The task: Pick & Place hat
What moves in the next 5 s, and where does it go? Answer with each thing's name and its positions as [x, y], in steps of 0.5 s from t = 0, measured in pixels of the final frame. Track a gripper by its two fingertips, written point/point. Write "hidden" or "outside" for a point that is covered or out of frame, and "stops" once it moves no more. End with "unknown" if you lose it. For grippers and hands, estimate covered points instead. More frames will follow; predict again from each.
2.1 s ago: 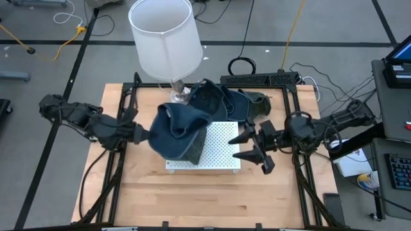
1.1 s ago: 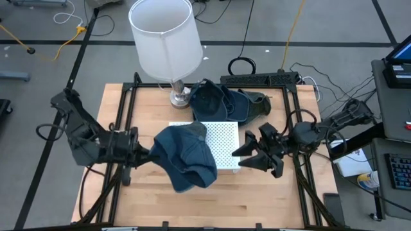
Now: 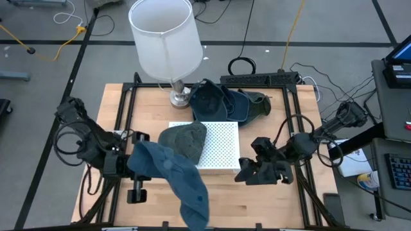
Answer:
blue denim cap: [176, 178] [190, 175] [222, 180] [229, 176] [218, 176] [214, 176] [223, 174] [226, 170] [235, 138] [243, 136] [243, 140]
robot's left gripper: [165, 165]/[165, 165] [182, 159]/[182, 160] [205, 160]/[205, 161] [212, 157]/[212, 158] [214, 158]/[214, 159] [216, 159]/[215, 160] [213, 156]/[210, 169] [200, 158]/[197, 176] [182, 162]/[180, 181] [168, 164]/[168, 182] [166, 162]/[167, 180]
robot's right gripper: [245, 182]/[235, 180] [237, 176]/[227, 180] [243, 166]/[231, 173] [247, 167]/[236, 173] [240, 168]/[238, 169] [242, 167]/[242, 167] [256, 163]/[255, 163] [263, 159]/[262, 159] [264, 137]/[264, 137] [270, 139]/[270, 139] [265, 143]/[265, 143]

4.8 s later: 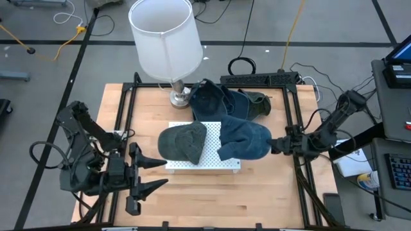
blue denim cap: [243, 138] [242, 144] [237, 141] [230, 140] [222, 142] stops
robot's left gripper: [166, 163]/[167, 181] [165, 159]/[167, 176] [168, 155]/[169, 172] [181, 146]/[179, 164] [179, 145]/[177, 162] [180, 144]/[178, 160] [180, 144]/[178, 160] [177, 142]/[175, 159] [174, 138]/[172, 154] [175, 130]/[174, 146] [175, 112]/[178, 126]
robot's right gripper: [267, 141]/[267, 141] [264, 146]/[264, 146] [259, 142]/[259, 142] [249, 142]/[248, 142] [240, 143]/[240, 143] [238, 144]/[238, 144] [238, 144]/[239, 146] [241, 144]/[242, 146] [248, 139]/[249, 141] [254, 126]/[255, 129] [258, 120]/[259, 125]

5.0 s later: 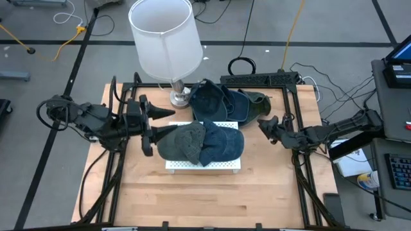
grey-green cap: [249, 106] [249, 106] [249, 106] [249, 106] [253, 106] [257, 107] [261, 101] [264, 85] [267, 70] [265, 63] [267, 81]
dark navy cap: [218, 103] [218, 103] [218, 103] [218, 103] [220, 104] [224, 106] stops
robot's left gripper: [175, 112]/[178, 126] [176, 107]/[179, 120] [176, 106]/[179, 120] stops
robot's right gripper: [258, 120]/[259, 125] [258, 124]/[260, 130] [254, 120]/[257, 126] [249, 115]/[252, 119] [248, 118]/[249, 118] [254, 122]/[254, 122] [269, 116]/[269, 116] [276, 105]/[276, 105] [281, 88]/[281, 87] [277, 74]/[278, 73] [273, 84]/[273, 84]

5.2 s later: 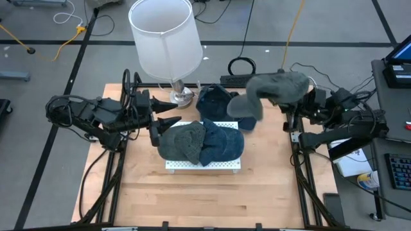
grey-green cap: [269, 93] [258, 122] [238, 150] [221, 170] [213, 175] [212, 175] [212, 175] [211, 175] [205, 163] [199, 131] [190, 118]
robot's left gripper: [178, 105]/[181, 117] [181, 116]/[182, 127] [180, 136]/[175, 143] [175, 146]/[167, 148] [179, 153]/[171, 153] [186, 160]/[176, 159] [187, 156]/[183, 155] [183, 157]/[183, 157] [176, 147]/[175, 147] [168, 121]/[168, 121] [166, 116]/[166, 117]
robot's right gripper: [272, 92]/[272, 92] [259, 111]/[259, 110] [236, 129]/[236, 129] [219, 137]/[219, 137] [214, 138]/[214, 138] [213, 137]/[213, 136] [212, 139]/[212, 138] [211, 142]/[210, 136] [230, 145]/[227, 128] [239, 147]/[233, 134] [223, 137]/[220, 130]

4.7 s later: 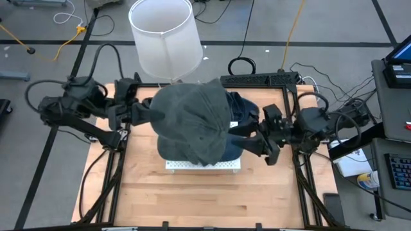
grey-green cap: [191, 120] [189, 117] [188, 119] [188, 120] [202, 124] [220, 129] [212, 126] [198, 126] [186, 129] [181, 134] [179, 136]
robot's left gripper: [165, 116]/[164, 116] [167, 119]/[167, 120] [164, 120]/[164, 120] [165, 121]/[165, 122] [165, 120]/[164, 122] [154, 124]/[155, 128] [147, 124]/[147, 129] [145, 123]/[144, 128] [143, 121]/[142, 126] stops
robot's right gripper: [232, 141]/[228, 131] [218, 134]/[217, 128] [218, 136]/[217, 131] [215, 132]/[214, 130] [225, 123]/[224, 123] [232, 116]/[231, 115] [217, 111]/[216, 111] [192, 113]/[192, 113] [177, 116]/[177, 116] [171, 124]/[171, 124] [171, 129]/[171, 129]

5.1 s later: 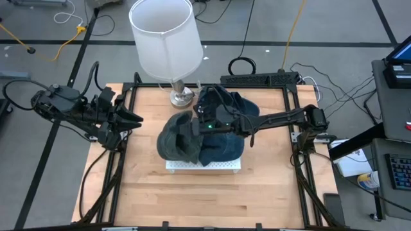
robot's right gripper: [171, 129]/[171, 129] [172, 123]/[172, 123] [172, 125]/[172, 125] [172, 127]/[172, 126] [174, 131]/[174, 131] [178, 132]/[179, 132] [189, 134]/[189, 134] [198, 130]/[198, 130] [202, 132]/[203, 131] [201, 132]/[204, 131] [201, 130]/[208, 128]

